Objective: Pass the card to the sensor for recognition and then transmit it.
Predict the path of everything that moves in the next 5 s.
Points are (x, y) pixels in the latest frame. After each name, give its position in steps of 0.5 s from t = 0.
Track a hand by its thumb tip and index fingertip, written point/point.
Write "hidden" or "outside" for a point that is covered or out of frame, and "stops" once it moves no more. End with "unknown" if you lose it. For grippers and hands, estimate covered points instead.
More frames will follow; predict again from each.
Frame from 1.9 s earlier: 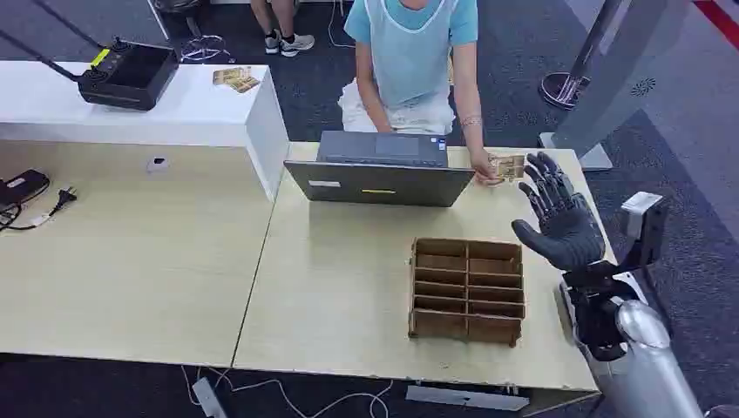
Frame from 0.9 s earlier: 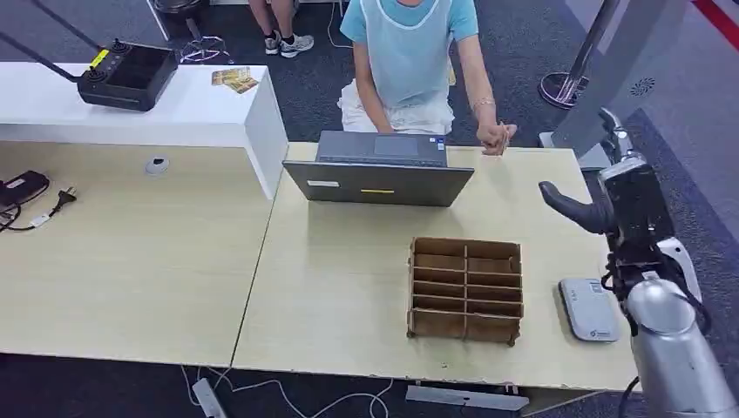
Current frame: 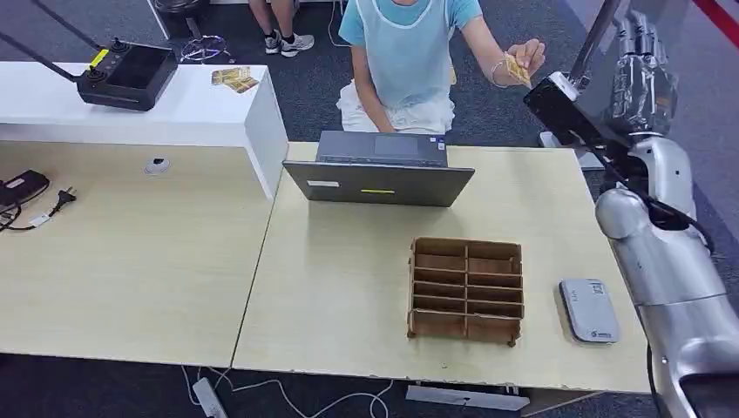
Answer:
gold card: (518, 70) (569, 81) (583, 100) (584, 100) (588, 105) (584, 125) (629, 165) (672, 203) (688, 231) (677, 250) (659, 264)
right robot hand: (568, 97)/(620, 20) (569, 104)/(610, 47) (578, 104)/(590, 72) (583, 105)/(593, 81) (588, 106)/(599, 89) (593, 121)/(614, 113) (641, 162)/(663, 156) (685, 198)/(705, 193) (700, 225)/(720, 219) (687, 243)/(707, 234) (667, 258)/(685, 246)
person's hand: (518, 60)/(530, 67) (566, 72)/(580, 76) (573, 98)/(587, 105) (574, 93)/(586, 102) (521, 118)/(532, 121) (495, 142)/(504, 146) (489, 147)/(497, 151) (487, 148)/(495, 151) (477, 72)/(488, 76) outside outside

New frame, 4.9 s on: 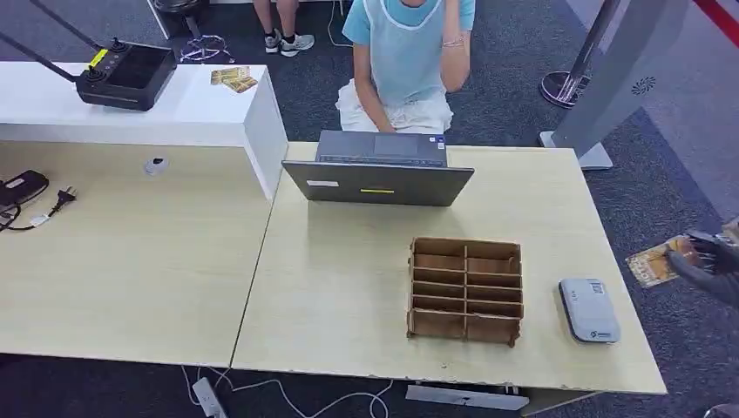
gold card: (662, 261) (647, 275) (632, 287) (620, 291) (611, 300) (605, 309) (599, 309) (600, 301) (612, 248) (623, 177) (602, 142)
right robot hand: (670, 255)/(688, 242) (654, 269)/(672, 258) (639, 280)/(655, 271) (625, 286)/(642, 277) (615, 295)/(630, 286) (609, 304)/(622, 294) (601, 303)/(617, 294) (602, 295)/(616, 287) (617, 242)/(632, 233) (630, 172)/(646, 160) (609, 143)/(623, 124)
person's hand: outside outside (415, 2)/(421, 0) (409, 3)/(420, 0) (414, 1)/(424, 0) (419, 1)/(428, 0) (422, 3)/(432, 0) (422, 3)/(433, 0) (422, 5)/(430, 1) (431, 15)/(436, 10) (473, 45)/(479, 47)

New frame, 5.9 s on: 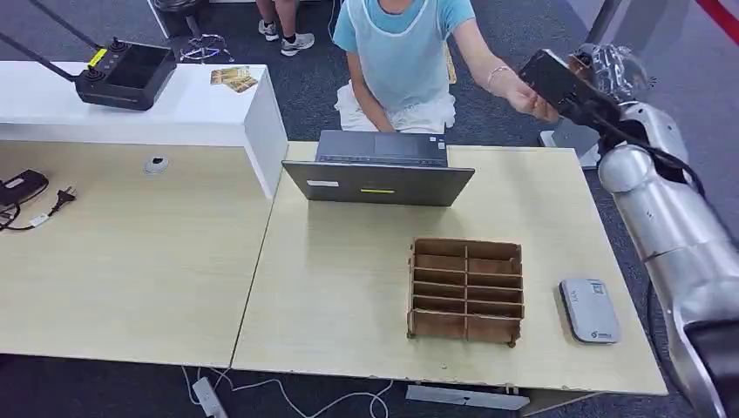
gold card: (566, 81) (557, 71) (546, 60) (520, 81) (493, 129) (481, 142) stops
right robot hand: (570, 90)/(580, 58) (564, 99)/(608, 42) (565, 112)/(635, 39) (600, 147)/(656, 97) (626, 214)/(686, 173) (629, 297)/(712, 255) (600, 335)/(661, 275) (554, 352)/(589, 276) (525, 347)/(534, 296) (506, 335)/(503, 304) (493, 332)/(493, 294)
person's hand: (547, 98)/(557, 113) (542, 82)/(553, 98) (534, 68)/(546, 85) (509, 86)/(520, 99) (486, 127)/(496, 136) (476, 141)/(487, 148) (472, 144)/(483, 148) stops

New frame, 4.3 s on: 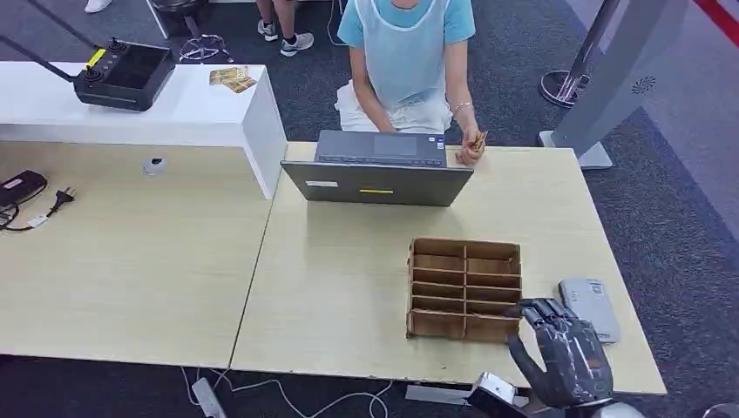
gold card: hidden hidden hidden hidden hidden (493, 316) (494, 313) (492, 301) (491, 288) (498, 279) (512, 262)
right robot hand: (512, 336)/(507, 311) (497, 333)/(498, 293) (487, 331)/(486, 296) (485, 334)/(485, 294) (490, 330)/(488, 304) (497, 322)/(495, 309) (497, 317)/(496, 306) (501, 306)/(499, 296) (504, 298)/(503, 288) (513, 292)/(512, 281) (529, 278)/(527, 268)

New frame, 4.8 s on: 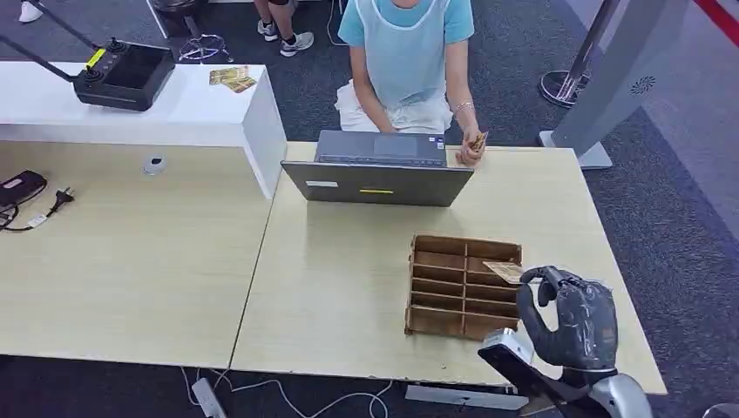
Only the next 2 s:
gold card: (507, 272) (518, 247) (518, 208) hidden hidden
right robot hand: (524, 288)/(522, 277) (537, 264)/(536, 254) (538, 222)/(537, 212) (530, 167)/(529, 156) (522, 113)/(520, 100)

